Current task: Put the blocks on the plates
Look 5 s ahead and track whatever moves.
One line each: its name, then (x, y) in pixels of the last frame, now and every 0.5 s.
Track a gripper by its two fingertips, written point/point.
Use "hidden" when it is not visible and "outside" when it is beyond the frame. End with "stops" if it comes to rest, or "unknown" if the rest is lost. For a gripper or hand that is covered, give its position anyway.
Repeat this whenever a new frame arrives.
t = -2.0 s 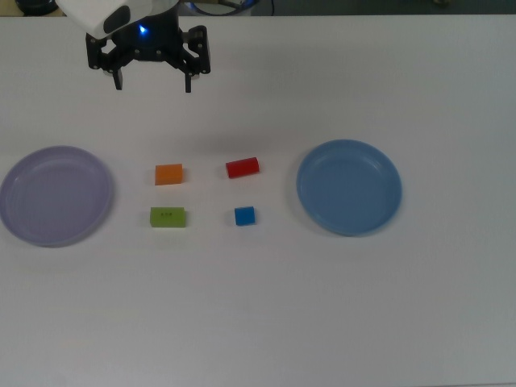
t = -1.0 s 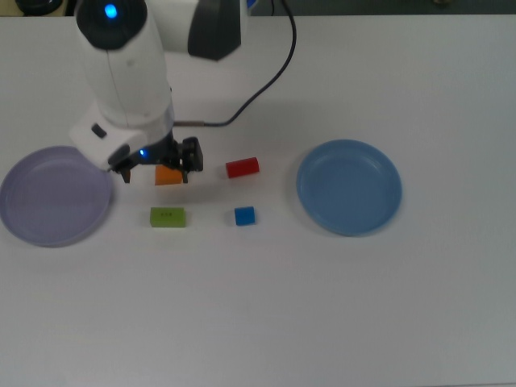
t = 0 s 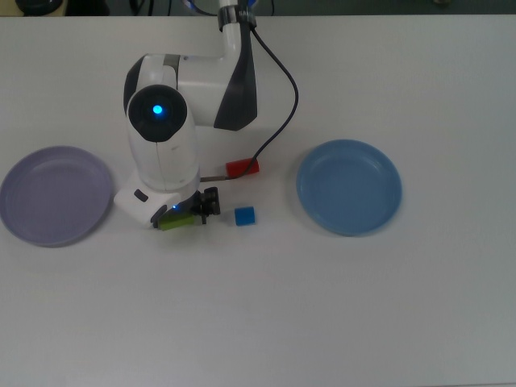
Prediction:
green rectangular block: (176, 219) (179, 214) (227, 197) (339, 173) (347, 185) (339, 189) stops
gripper: (157, 223)/(203, 219) (158, 226)/(192, 225) (208, 201)/(244, 198) (320, 180)/(352, 177) (330, 193)/(360, 191) (321, 191)/(366, 190) (225, 177)/(276, 178) (173, 175)/(220, 171) (153, 173)/(199, 170) (146, 174)/(182, 173) (151, 175)/(178, 173)

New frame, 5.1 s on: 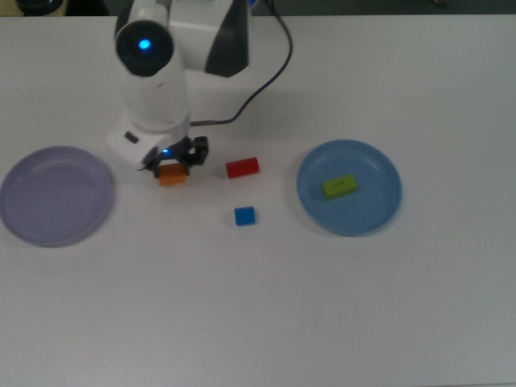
orange block: (172, 175) (283, 163) (340, 163) (340, 167) stops
blue cube: (245, 216) (245, 216) (245, 216) (245, 216) (245, 216) (245, 216) (243, 216) (215, 218) (111, 212) (47, 200) (52, 203)
gripper: (156, 174)/(184, 172) (272, 163)/(300, 157) (331, 163)/(355, 158) (324, 168)/(363, 161) (245, 180)/(293, 180) (224, 214)/(269, 213) (235, 225)/(263, 225) (213, 228)/(233, 229) (103, 222)/(123, 226) (35, 205)/(55, 209) (44, 209)/(65, 213)

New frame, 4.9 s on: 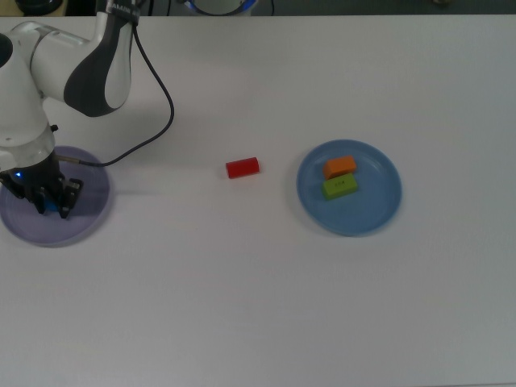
red cylinder block: (243, 168) (243, 168) (243, 168) (242, 166) (242, 163) (242, 162) (226, 166) (192, 172) (68, 157) (60, 168) (65, 176)
gripper: (45, 210)/(65, 214) (64, 194)/(106, 199) (169, 192)/(215, 188) (209, 179)/(253, 171) (221, 177)/(263, 166) (216, 171)/(256, 157) (221, 166)/(249, 156) (177, 173)/(210, 166) (54, 153)/(90, 153) (46, 164)/(81, 164) (41, 173)/(87, 174)

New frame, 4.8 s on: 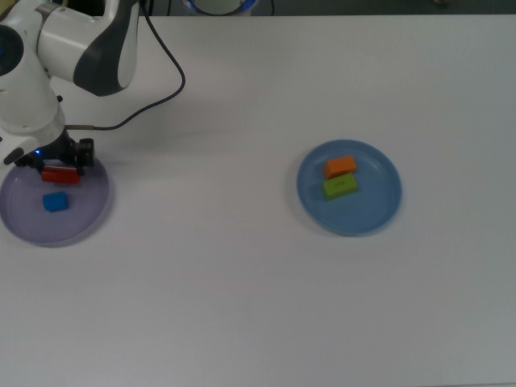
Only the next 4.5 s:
red cylinder block: (61, 175) (69, 178) (71, 172) (72, 167) stops
gripper: (46, 171)/(81, 171) (62, 166)/(114, 167) (174, 131)/(228, 133) (185, 79)/(243, 85) (166, 60)/(225, 68) (165, 57)/(225, 66) (157, 52)/(220, 58) (162, 52)/(225, 57) stops

